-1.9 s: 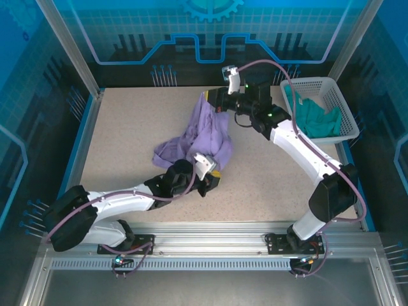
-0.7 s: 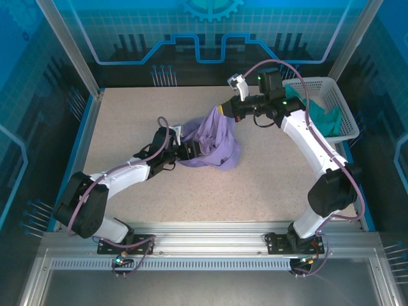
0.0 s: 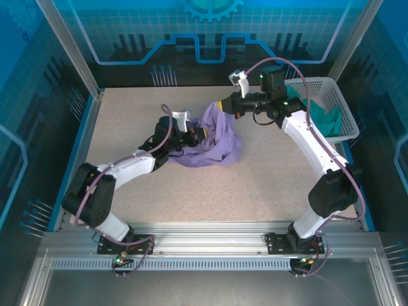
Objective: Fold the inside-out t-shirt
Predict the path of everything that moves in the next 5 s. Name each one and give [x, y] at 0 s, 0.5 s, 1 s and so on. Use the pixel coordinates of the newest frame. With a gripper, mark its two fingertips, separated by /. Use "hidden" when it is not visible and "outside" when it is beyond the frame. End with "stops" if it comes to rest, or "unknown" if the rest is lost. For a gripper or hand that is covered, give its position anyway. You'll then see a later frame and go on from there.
purple t-shirt: [210, 139] [198, 130] [200, 135] [203, 152] [207, 159] [208, 160] [209, 161] [210, 161] [211, 161] [212, 161] [213, 156]
robot's left gripper: [205, 132]/[205, 132] [178, 102]/[178, 102] [174, 107]/[174, 108] [215, 156]/[215, 156] [221, 175]/[228, 182] [206, 153]/[215, 156] [202, 167]/[211, 168] [203, 174]/[203, 174] [194, 172]/[202, 172] [201, 168]/[201, 168] [184, 135]/[184, 135]
robot's right gripper: [217, 104]/[217, 104] [213, 83]/[214, 83] [214, 84]/[214, 84] [224, 119]/[224, 119] [252, 162]/[252, 162] [258, 167]/[258, 167] [258, 170]/[258, 170] [259, 170]/[259, 170] [259, 171]/[259, 171] [258, 170]/[258, 170] [267, 135]/[267, 135]

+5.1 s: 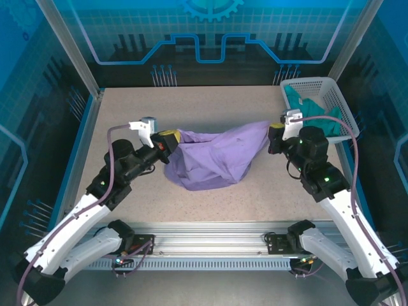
purple t-shirt: [214, 155] [215, 164] [216, 165] [218, 165] [220, 165] [220, 164] [219, 163] [216, 164] stops
robot's left gripper: [178, 132]/[179, 132] [172, 162]/[175, 162] [188, 172]/[199, 177] [211, 173]/[215, 176] [210, 171]/[210, 171] [210, 171]/[210, 171] [203, 166]/[203, 166] [189, 155]/[199, 159] [194, 149]/[207, 154] [203, 148]/[203, 149] [196, 147]/[197, 147]
robot's right gripper: [272, 125]/[272, 125] [236, 145]/[236, 145] [234, 159]/[234, 159] [233, 152]/[233, 152] [237, 161]/[247, 158] [227, 181]/[233, 179] [214, 157]/[214, 156] [207, 146]/[207, 146] [207, 146]/[207, 146] [209, 149]/[212, 146] [214, 165]/[221, 157]

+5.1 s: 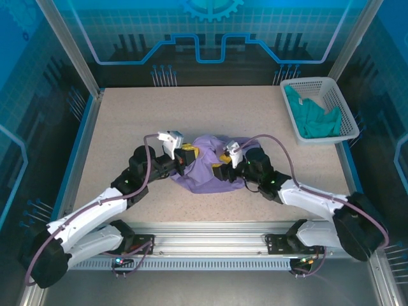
robot's left gripper: [197, 147]/[198, 148] [191, 145]/[192, 145] [200, 149]/[205, 154] [207, 149]/[214, 157] [214, 143]/[214, 144] [213, 146]/[213, 147] [214, 148]/[214, 149] [206, 142]/[206, 143] [195, 148]/[208, 164] [195, 152]/[206, 163] [218, 163]/[226, 171]
robot's right gripper: [212, 165]/[220, 158] [217, 144]/[217, 144] [217, 149]/[217, 149] [221, 153]/[221, 152] [234, 160]/[235, 158] [235, 164]/[243, 154] [225, 158]/[230, 151] [231, 152]/[232, 152] [229, 152]/[229, 152] [228, 149]/[228, 149] [225, 147]/[226, 147]

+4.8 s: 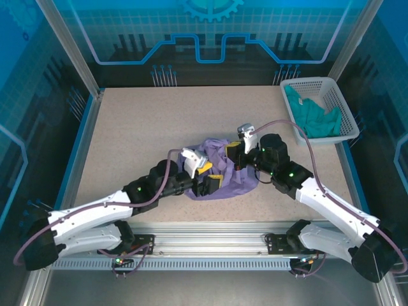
robot's left gripper: [212, 165]/[222, 177] [220, 164]/[220, 164] [205, 158]/[205, 158] [196, 158]/[196, 158] [203, 167]/[207, 172] [209, 170]/[217, 178] [219, 170]/[221, 171] [203, 160]/[203, 161] [203, 161]/[203, 161] [203, 160]/[203, 160] [203, 151]/[204, 151]
robot's right gripper: [226, 146]/[227, 146] [228, 146]/[228, 146] [231, 146]/[232, 145] [229, 149]/[229, 149] [229, 148]/[229, 147] [230, 147]/[230, 147] [231, 148]/[231, 147] [233, 150]/[233, 150] [234, 159]/[244, 154] [221, 177]/[229, 167] [237, 151]/[237, 150]

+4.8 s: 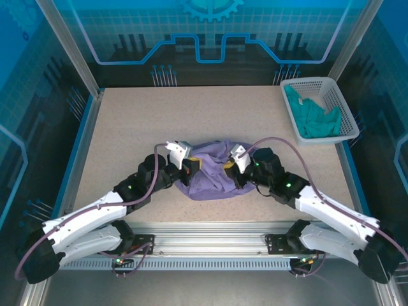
purple t-shirt: [217, 170] [217, 172] [217, 173] [217, 175] [217, 175] [217, 142] [214, 140] [210, 148] [207, 156] [211, 146] [211, 161]
robot's left gripper: [201, 158]/[201, 158] [220, 172]/[220, 172] [219, 188]/[227, 201] [172, 159]/[189, 158] [180, 163]/[190, 162] [196, 121]/[196, 121] [197, 138]/[197, 138] [192, 153]/[192, 153] [187, 175]/[187, 175] [177, 150]/[177, 150] [186, 167]/[186, 167]
robot's right gripper: [224, 166]/[224, 166] [259, 157]/[259, 156] [262, 175]/[276, 174] [230, 152]/[246, 149] [225, 157]/[229, 156] [239, 129]/[239, 129] [227, 169]/[239, 163] [212, 137]/[224, 134] [202, 146]/[207, 146] [221, 109]/[222, 109] [242, 163]/[253, 162]

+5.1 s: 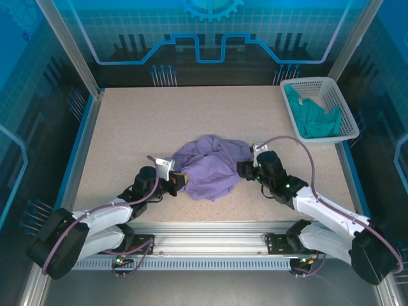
purple t-shirt: [211, 166] [210, 168] [210, 170] [216, 151] [223, 163] [227, 171] [226, 171] [232, 169] [229, 168] [229, 166] [244, 157]
robot's left gripper: [186, 176]/[186, 176] [190, 186]/[190, 186] [187, 185]/[188, 185] [178, 166]/[178, 166] [182, 152]/[184, 154] [192, 190]/[194, 193] [191, 189]/[193, 192] [234, 158]/[235, 159] [211, 139]/[215, 142] [176, 150]/[185, 152] [194, 170]/[205, 174]
robot's right gripper: [240, 162]/[252, 160] [211, 148]/[223, 142] [204, 147]/[209, 144] [232, 93]/[232, 93] [264, 118]/[266, 118] [245, 160]/[257, 158] [230, 160]/[231, 160] [253, 138]/[264, 136] [232, 183]/[246, 176] [229, 161]/[230, 161] [271, 128]/[272, 128]

